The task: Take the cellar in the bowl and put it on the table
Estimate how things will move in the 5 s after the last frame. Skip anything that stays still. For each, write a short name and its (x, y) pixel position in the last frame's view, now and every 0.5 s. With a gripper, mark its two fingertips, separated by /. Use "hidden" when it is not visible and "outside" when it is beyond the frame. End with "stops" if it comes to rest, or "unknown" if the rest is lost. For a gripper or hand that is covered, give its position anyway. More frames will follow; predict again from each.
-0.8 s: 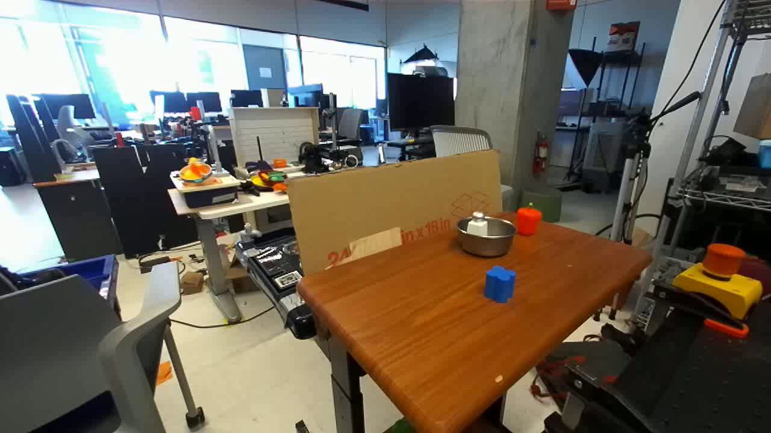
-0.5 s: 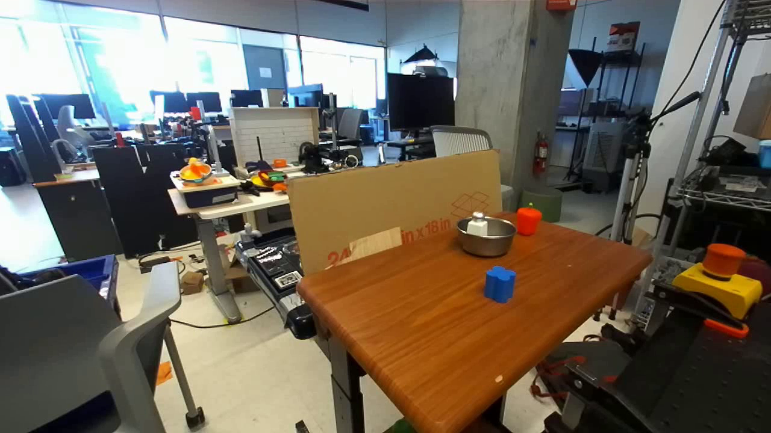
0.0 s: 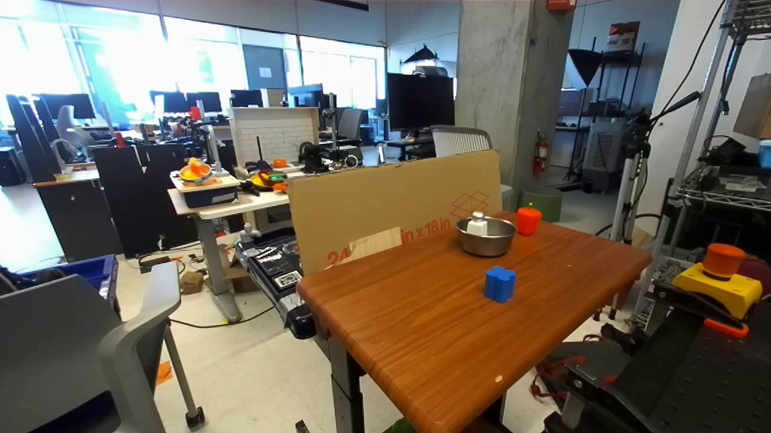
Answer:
white salt cellar: (477, 229) (477, 229) (477, 229) (477, 229) (477, 229) (477, 228) (479, 227) (480, 226) (473, 204) (448, 173) (429, 194)
gripper: outside (698, 14)/(678, 5) (611, 74)/(586, 74) (546, 138)/(517, 147) (524, 167)/(493, 179) (515, 194)/(485, 208) (504, 205)/(474, 220) (491, 216)/(475, 224) (490, 190)/(480, 194) (466, 139)/(455, 142) (443, 169)/(432, 173)

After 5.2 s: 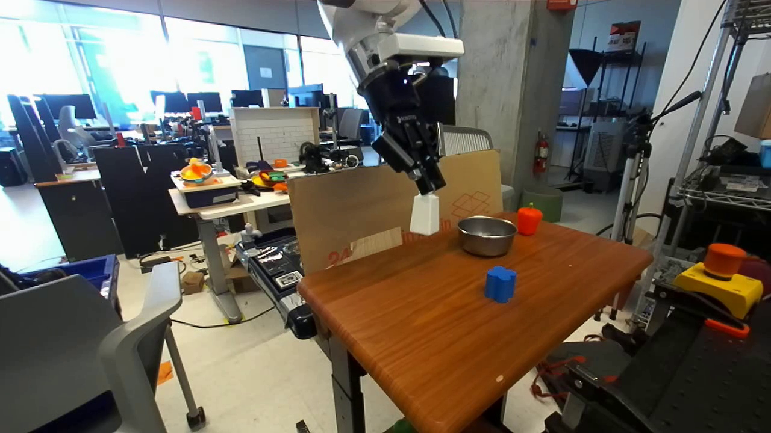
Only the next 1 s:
white salt cellar: (425, 213) (415, 240) (412, 251)
gripper: (440, 188)/(430, 192) (429, 216)/(419, 222) (424, 231)/(414, 237)

